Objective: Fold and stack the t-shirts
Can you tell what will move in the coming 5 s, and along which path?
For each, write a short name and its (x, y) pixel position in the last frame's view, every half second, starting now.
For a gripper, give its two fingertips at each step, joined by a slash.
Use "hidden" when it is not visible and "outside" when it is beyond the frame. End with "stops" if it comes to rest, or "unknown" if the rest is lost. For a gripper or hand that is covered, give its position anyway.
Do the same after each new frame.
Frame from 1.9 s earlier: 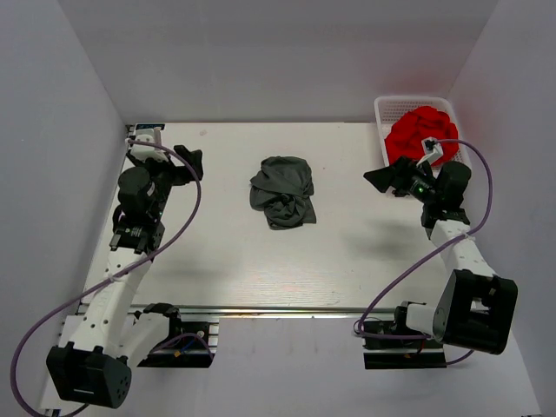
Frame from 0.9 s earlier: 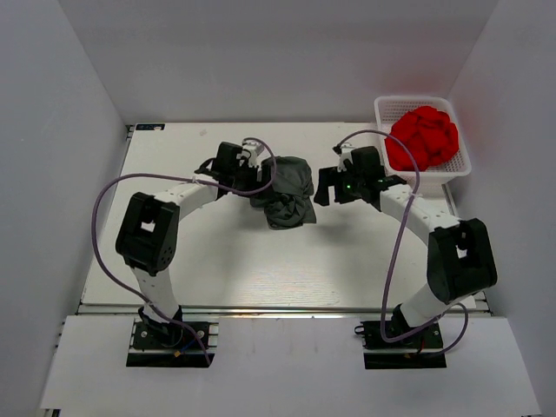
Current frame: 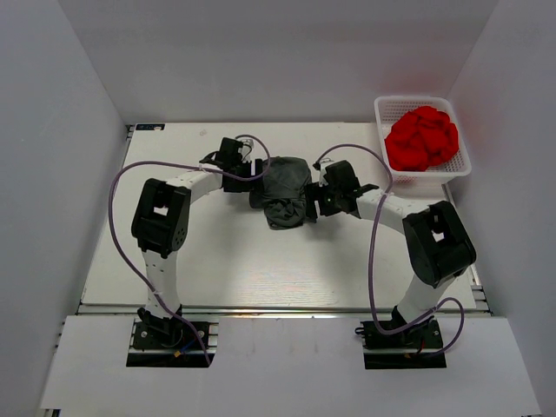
dark green t-shirt: (284, 191) (283, 191) (283, 189) (282, 176) (281, 154) (270, 160) (298, 215) (310, 238) stops
robot's left gripper: (243, 190)/(264, 190) (259, 186)/(259, 186) (260, 173)/(260, 173) (239, 145)/(239, 145) (224, 119)/(224, 119) (201, 112)/(201, 112) (209, 181)/(236, 181) (231, 204)/(254, 206) (275, 236)/(290, 248) (285, 241)/(292, 247) (282, 233)/(282, 233)
robot's right gripper: (307, 213)/(326, 208) (305, 220)/(321, 214) (311, 215)/(311, 215) (357, 178)/(357, 178) (379, 123)/(379, 123) (396, 110)/(396, 110) (374, 163)/(374, 163) (375, 172)/(375, 172) (376, 177)/(376, 177) stops

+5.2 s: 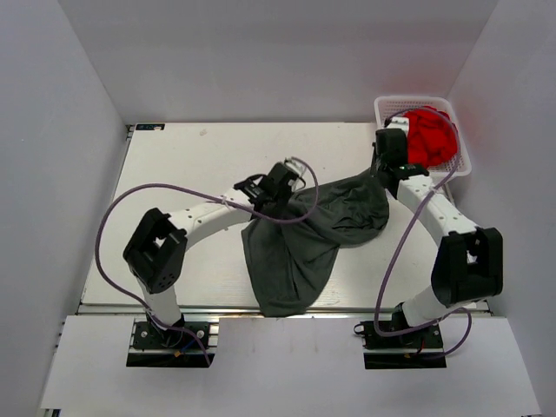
dark green t-shirt: (308, 236) (311, 136) (305, 129) (295, 164) (290, 220) (284, 200) (285, 197) (285, 198) (288, 210) (300, 228) (300, 228)
robot's left gripper: (274, 205)/(274, 205) (214, 114)/(214, 114) (135, 95)/(135, 95) (137, 92)/(137, 92) (207, 148)/(207, 148) (196, 132)/(220, 131) (207, 169)/(232, 166) (232, 219)/(255, 215) (232, 196)/(255, 192) (229, 178)/(253, 176) (202, 215)/(226, 207)
robot's right gripper: (383, 167)/(383, 167) (433, 95)/(433, 95) (500, 69)/(500, 69) (482, 77)/(482, 77) (380, 148)/(380, 148) (361, 118)/(368, 118) (337, 152)/(363, 150) (319, 206)/(343, 207) (311, 261)/(333, 258) (298, 243)/(321, 234) (275, 187)/(298, 178)

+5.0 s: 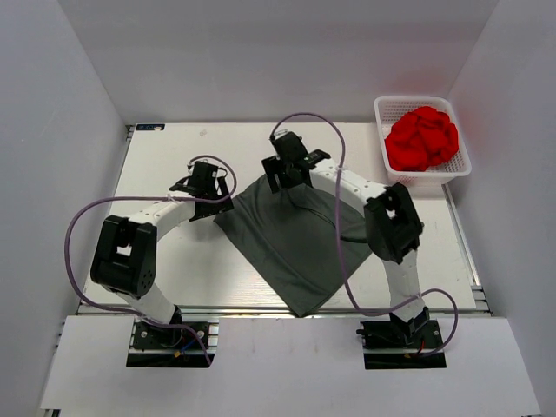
dark green t-shirt: (300, 228) (300, 228) (300, 228) (300, 228) (296, 212) (286, 166) (386, 150) (413, 193) (332, 215) (282, 207) (286, 209)
robot's left gripper: (202, 215)/(226, 208) (205, 222)/(221, 217) (221, 212)/(221, 212) (218, 206)/(218, 206) (208, 206)/(208, 206) (163, 146)/(163, 146) (82, 119)/(82, 119) (133, 113)/(133, 113) (175, 150)/(175, 150) (201, 189)/(228, 187) (229, 212)/(247, 213)
robot's right gripper: (275, 187)/(298, 178) (273, 180)/(291, 173) (291, 179)/(291, 179) (295, 168)/(296, 168) (298, 167)/(298, 167) (373, 95)/(373, 95) (436, 84)/(436, 84) (397, 95)/(397, 95) (310, 114)/(310, 114) (341, 164)/(341, 164) (346, 182)/(346, 182)

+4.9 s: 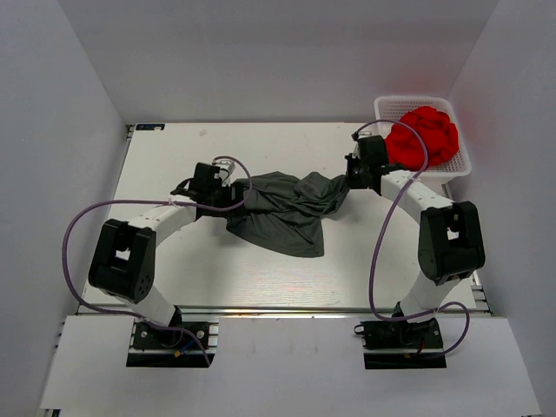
dark green t-shirt: (286, 209) (286, 209) (284, 193) (284, 168) (285, 186) (283, 217) (282, 239) (281, 227) (281, 226) (274, 209) (275, 213)
robot's left gripper: (225, 212)/(246, 213) (239, 214)/(239, 214) (225, 164)/(225, 164) (155, 104)/(155, 104) (81, 112)/(81, 112) (139, 96)/(139, 96) (189, 171)/(215, 168) (206, 169)/(232, 166) (228, 219)/(250, 215) (226, 184)/(249, 180) (243, 164)/(264, 164)
robot's right gripper: (347, 183)/(347, 183) (345, 182)/(345, 182) (356, 148)/(356, 148) (419, 87)/(419, 87) (483, 106)/(483, 106) (417, 97)/(417, 97) (335, 161)/(354, 162) (329, 147)/(352, 147) (322, 174)/(344, 177) (327, 214)/(350, 219) (307, 273)/(328, 268)

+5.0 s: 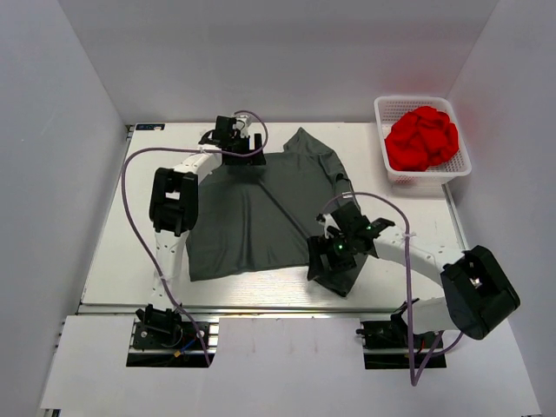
dark green t-shirt: (275, 213) (275, 213) (275, 213) (276, 212) (276, 212) (276, 208) (276, 196) stops
robot's left gripper: (244, 163)/(264, 163) (207, 164)/(233, 162) (198, 196)/(222, 191) (197, 194)/(221, 189) (191, 175)/(216, 170) (188, 168)/(210, 161) (196, 151)/(217, 146) (193, 148)/(216, 143) (178, 234)/(202, 220) (178, 251)/(197, 239) (187, 239)/(187, 239)
robot's right gripper: (308, 277)/(329, 272) (292, 181)/(317, 177) (310, 176)/(332, 174) (321, 169)/(343, 169) (314, 146)/(335, 143) (314, 155)/(333, 154) (328, 143)/(347, 146) (318, 137)/(339, 133) (325, 193)/(348, 191) (326, 212)/(349, 212) (323, 255)/(347, 253)

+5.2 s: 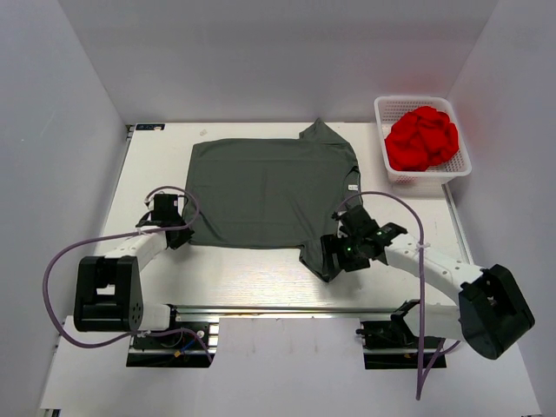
dark green t-shirt: (276, 196) (275, 197) (273, 199) (272, 195) (270, 184) (269, 180) stops
robot's left gripper: (187, 239)/(187, 239) (182, 239)/(182, 239) (182, 241)/(182, 241) (185, 217)/(185, 217) (186, 194)/(186, 194) (175, 187)/(194, 172) (185, 185)/(205, 173) (197, 199)/(217, 188) stops
robot's right gripper: (323, 273)/(345, 269) (328, 278)/(333, 278) (323, 273)/(323, 273) (326, 220)/(326, 220) (336, 187)/(336, 187) (325, 160)/(336, 160) (331, 191)/(349, 189) (337, 201)/(343, 201) (346, 190)/(346, 190) (351, 191)/(351, 191) (332, 173)/(349, 173)

